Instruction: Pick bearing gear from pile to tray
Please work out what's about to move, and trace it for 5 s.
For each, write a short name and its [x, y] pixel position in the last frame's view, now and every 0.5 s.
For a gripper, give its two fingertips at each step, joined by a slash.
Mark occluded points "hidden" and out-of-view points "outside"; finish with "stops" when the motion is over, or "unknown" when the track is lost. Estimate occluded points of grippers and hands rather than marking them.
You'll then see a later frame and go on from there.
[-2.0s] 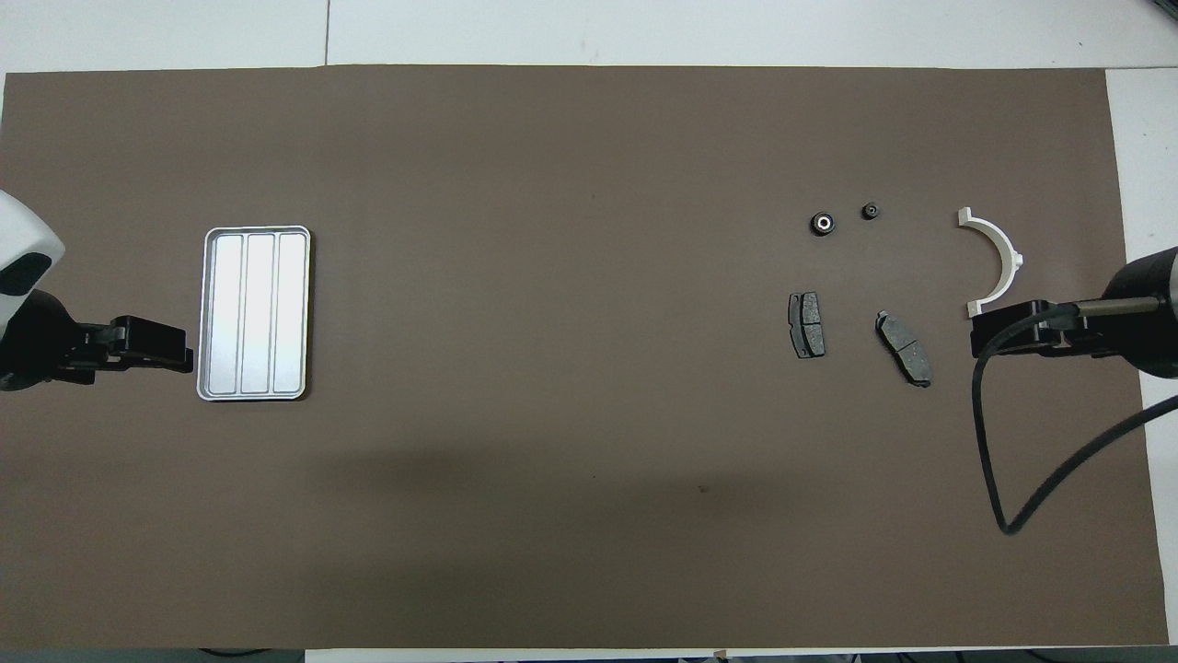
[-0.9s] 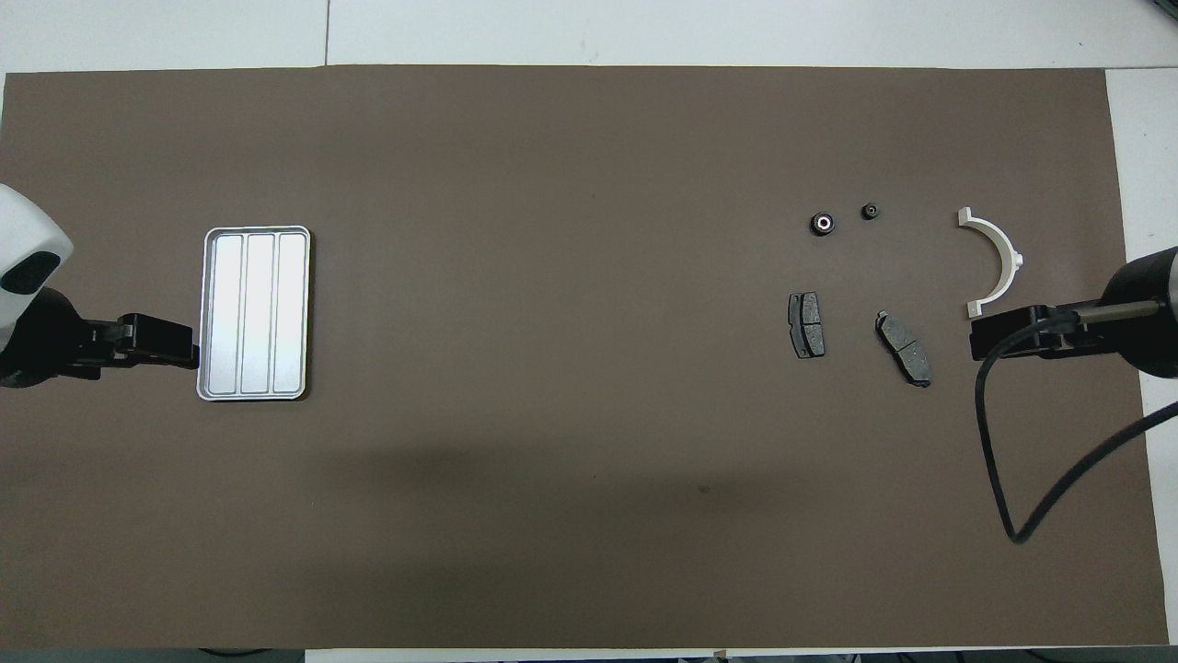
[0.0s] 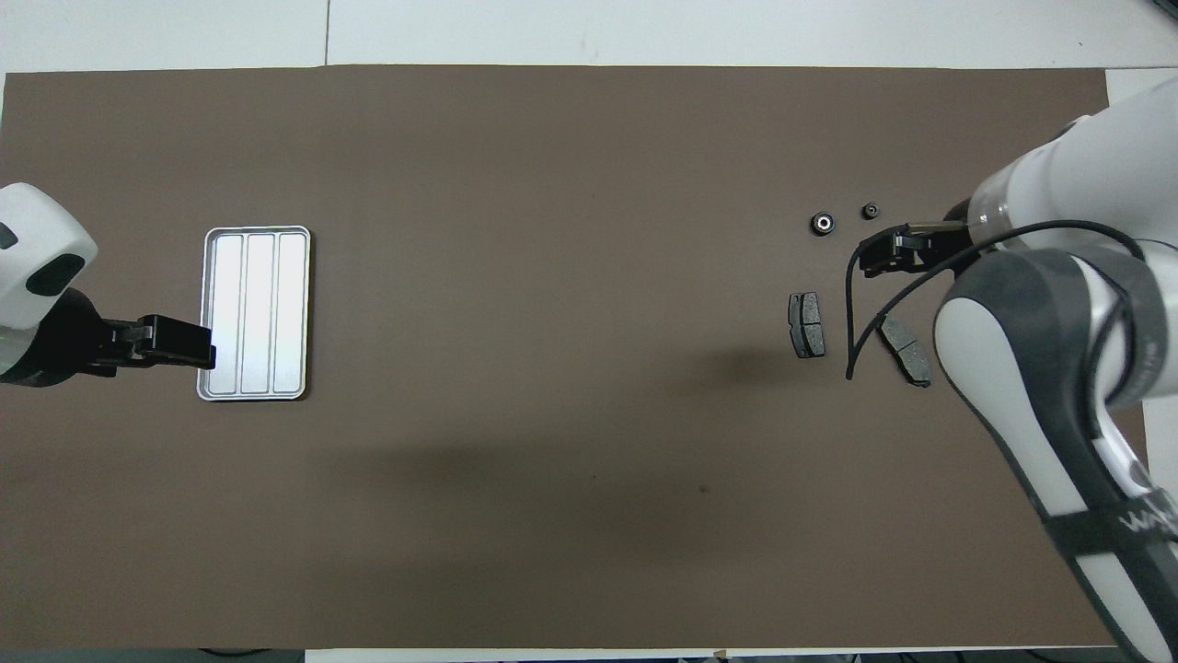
robot's left gripper: [202, 355]/[108, 364] [202, 354]/[107, 363] [203, 354]/[109, 363] [203, 354]/[109, 363] [205, 351]/[112, 359] [211, 346]/[118, 357] [217, 340]/[124, 354] [215, 338]/[130, 351] [206, 337]/[124, 350] stops
robot's right gripper: [927, 264]/[850, 260] [866, 248]/[800, 241] [853, 232]/[791, 227] [850, 219]/[793, 213] [845, 218]/[794, 210] [828, 215]/[804, 211] [845, 222]/[823, 219] [793, 244]/[766, 239] [591, 318]/[570, 304] [542, 345]/[526, 331] [551, 341]/[535, 328]

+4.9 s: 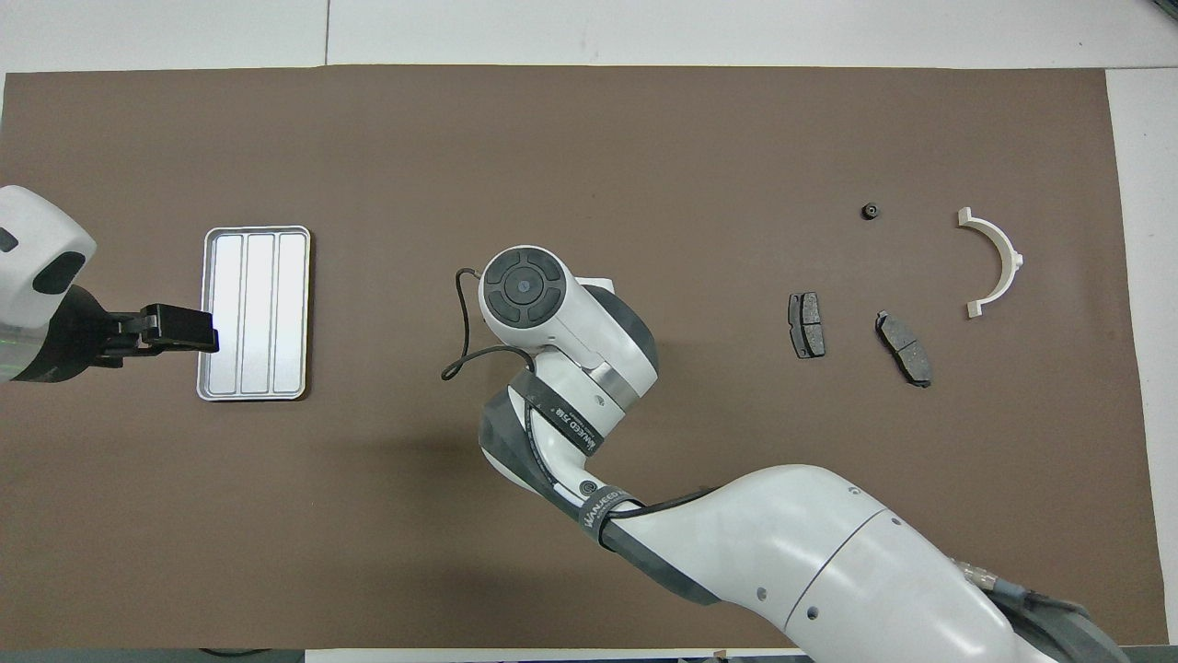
larger black bearing gear: hidden hidden [537, 343] [537, 343] [537, 343] [537, 343] [537, 343] hidden hidden hidden [241, 254]
robot's left gripper: [207, 338]/[116, 355] [208, 337]/[117, 358] [277, 329]/[190, 352] [481, 310]/[410, 331] [547, 308]/[483, 328] [553, 305]/[492, 326] [560, 319]/[500, 342] [558, 327]/[502, 354] [554, 330]/[507, 353] [536, 328]/[515, 338] [367, 262]/[341, 270]
robot's right gripper: [551, 342]/[535, 328] [565, 344]/[539, 322] [693, 269]/[630, 232] [898, 205]/[823, 186] [913, 227]/[848, 212] [907, 219]/[845, 205] [898, 222]/[838, 205] [892, 220]/[838, 202] [882, 213]/[858, 205] [881, 215]/[866, 210] [903, 219]/[885, 214]

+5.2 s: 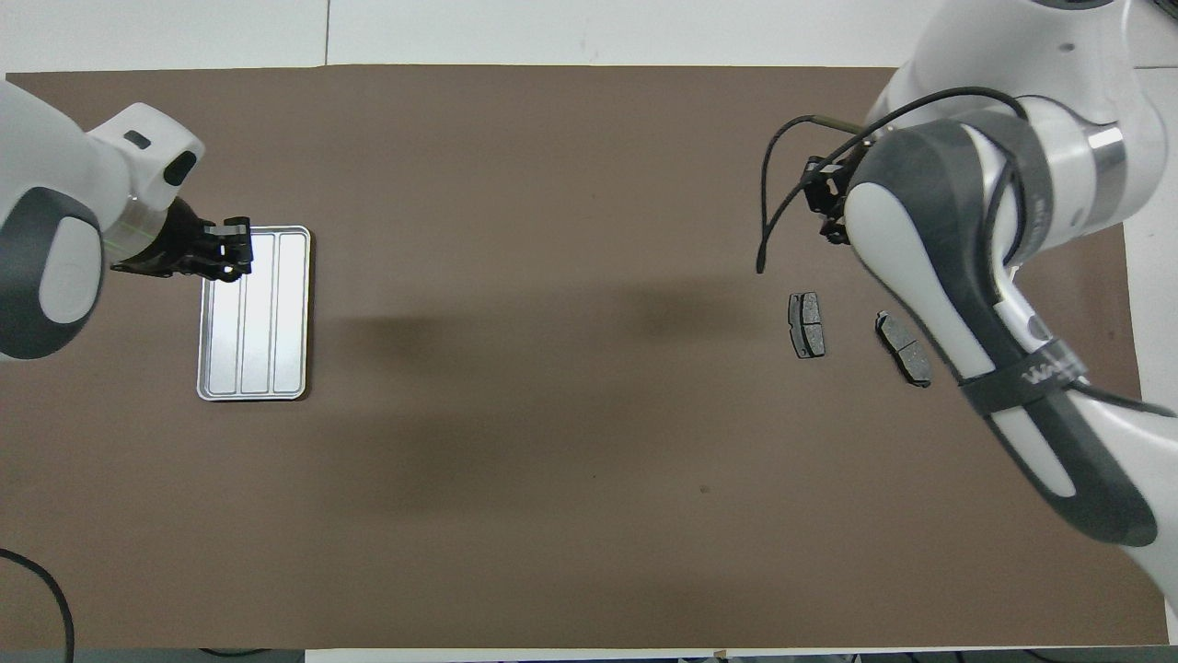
larger black bearing gear: [241, 254] [239, 310] [243, 331] [256, 343] [257, 349] [257, 353] [256, 354] hidden hidden [256, 354] [256, 354]
robot's left gripper: [242, 262]/[213, 267] [241, 316]/[215, 316] [242, 330]/[216, 330] [255, 343]/[231, 342] [258, 347]/[234, 347] [265, 349]/[239, 348] [268, 346]/[214, 345] [390, 289]/[332, 315] [468, 281]/[424, 321] [544, 314]/[507, 353] [546, 304]/[511, 343]
robot's right gripper: [846, 235]/[826, 229] [615, 287]/[601, 274] [554, 316]/[543, 305] [552, 314]/[541, 303] [569, 318]/[544, 293] [668, 261]/[617, 216] [806, 221]/[739, 193] [891, 197]/[817, 187] [977, 190]/[894, 192] [1040, 263]/[940, 270] [1037, 311]/[933, 320]

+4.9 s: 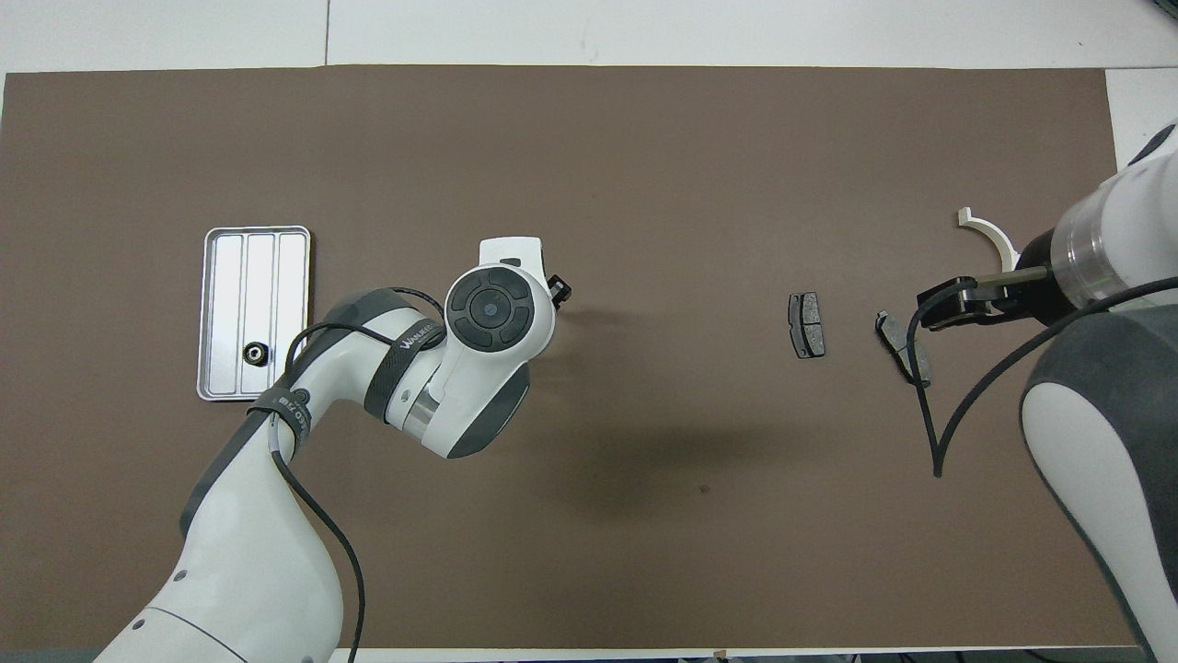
smaller black bearing gear: hidden hidden hidden hidden hidden hidden hidden hidden [222, 248] [216, 272] [260, 292]
robot's left gripper: [547, 305]/[511, 345] [547, 280]/[512, 320] [551, 283]/[516, 321] [549, 285]/[518, 319] [550, 292]/[523, 321] [551, 296]/[524, 324] [542, 306]/[531, 318] [457, 264]/[443, 273] [199, 262]/[180, 265] [233, 286]/[216, 288] [255, 295]/[238, 297]
robot's right gripper: [1041, 309]/[937, 318] [1009, 318]/[910, 322] [1016, 310]/[917, 312] [1022, 300]/[921, 302] [1024, 296]/[923, 298] [1025, 296]/[924, 298] [1015, 296]/[914, 299] stops

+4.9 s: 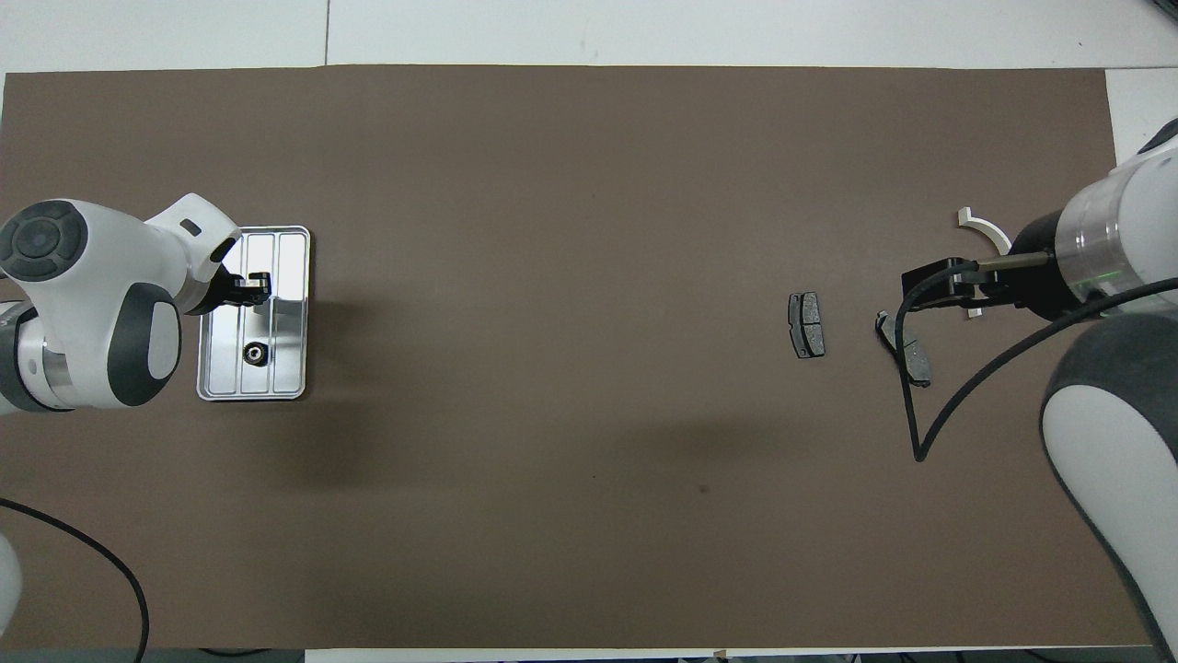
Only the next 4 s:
robot's left gripper: [253, 293]/[236, 295] [261, 302]/[243, 304] [258, 290]/[188, 298] [110, 292]/[6, 306] [88, 354]/outside [137, 357]/[30, 364] [137, 369]/[30, 376] stops
robot's right gripper: [1014, 296]/[914, 299] [1024, 295]/[923, 297] [1026, 295]/[925, 297] [1030, 295]/[929, 296] stops

